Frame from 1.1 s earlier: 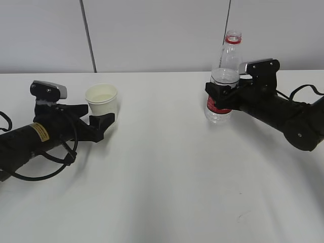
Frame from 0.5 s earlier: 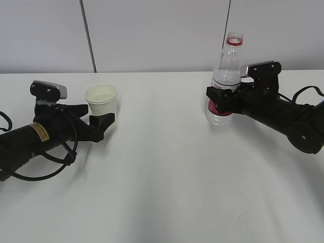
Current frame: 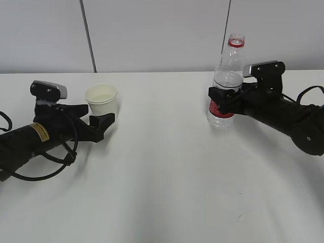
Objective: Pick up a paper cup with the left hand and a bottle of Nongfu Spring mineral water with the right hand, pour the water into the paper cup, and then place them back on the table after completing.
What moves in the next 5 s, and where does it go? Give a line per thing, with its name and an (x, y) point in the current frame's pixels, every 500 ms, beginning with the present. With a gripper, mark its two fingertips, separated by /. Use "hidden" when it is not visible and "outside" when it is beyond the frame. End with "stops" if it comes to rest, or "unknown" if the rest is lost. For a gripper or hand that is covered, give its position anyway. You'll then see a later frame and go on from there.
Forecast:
robot's left gripper: (93, 111)/(111, 116) (93, 111)/(111, 116) (93, 111)/(111, 116) (93, 111)/(111, 116) (93, 111)/(111, 116) (93, 111)/(111, 116) (89, 107)/(107, 113) (75, 96)/(96, 101) (49, 100)/(73, 103) (41, 84)/(68, 86) (27, 39)/(53, 39)
robot's right gripper: (214, 92)/(233, 87) (212, 94)/(234, 88) (215, 96)/(237, 91) (219, 105)/(242, 100) (226, 107)/(250, 102) (233, 105)/(258, 99) (234, 104)/(258, 99) (242, 97)/(267, 91) (254, 75)/(281, 69) (268, 54)/(298, 48) (296, 4)/outside

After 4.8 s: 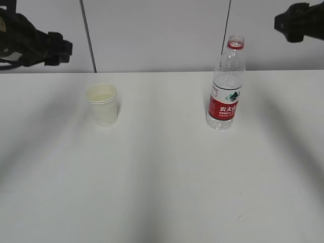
robot's left gripper: (37, 51)/(63, 52) (22, 40)/(48, 39) (19, 79)/(46, 79) (24, 85)/(46, 82) (3, 86)/(27, 85) outside outside stops
robot's right gripper: (282, 22)/(313, 17) outside (319, 32)/outside (314, 35)/outside (323, 60)/outside outside outside stops

